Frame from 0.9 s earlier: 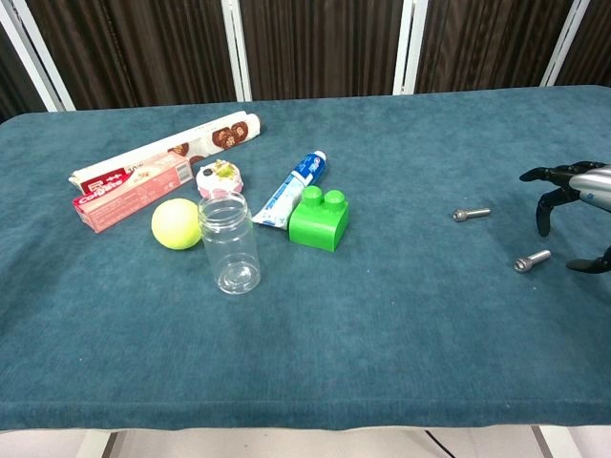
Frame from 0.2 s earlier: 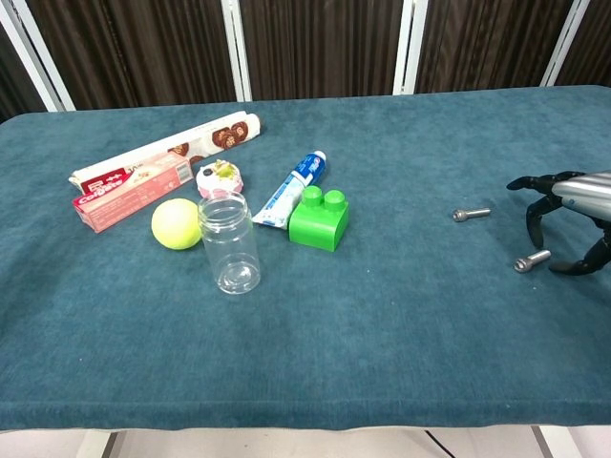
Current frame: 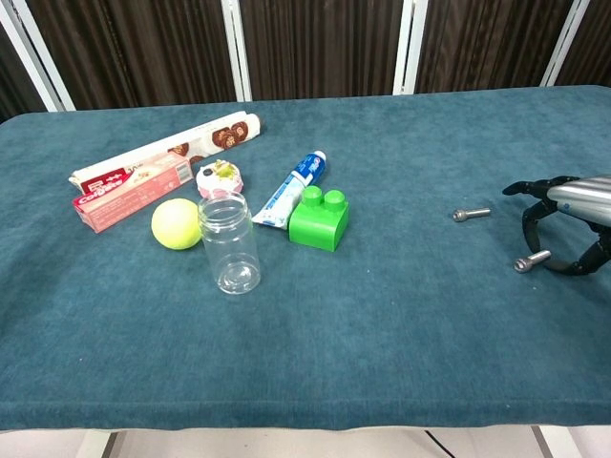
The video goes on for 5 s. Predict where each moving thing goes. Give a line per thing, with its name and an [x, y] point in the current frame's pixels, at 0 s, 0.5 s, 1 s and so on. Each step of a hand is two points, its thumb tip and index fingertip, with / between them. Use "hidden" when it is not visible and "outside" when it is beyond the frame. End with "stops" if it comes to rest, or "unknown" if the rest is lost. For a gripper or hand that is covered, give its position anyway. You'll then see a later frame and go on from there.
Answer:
silver socket-head bolt: [532, 261] [531, 257] [527, 251] [521, 255] stops
black and silver robot hand: [543, 262]/[536, 251] [544, 255]/[539, 248] [541, 243]/[536, 236] [532, 247]/[522, 236] [533, 239]/[509, 221] [512, 210]/[496, 195] [496, 208]/[486, 196] [488, 218]/[482, 207] [486, 220]/[483, 211] [481, 211]/[480, 202] [475, 203]/[473, 194]

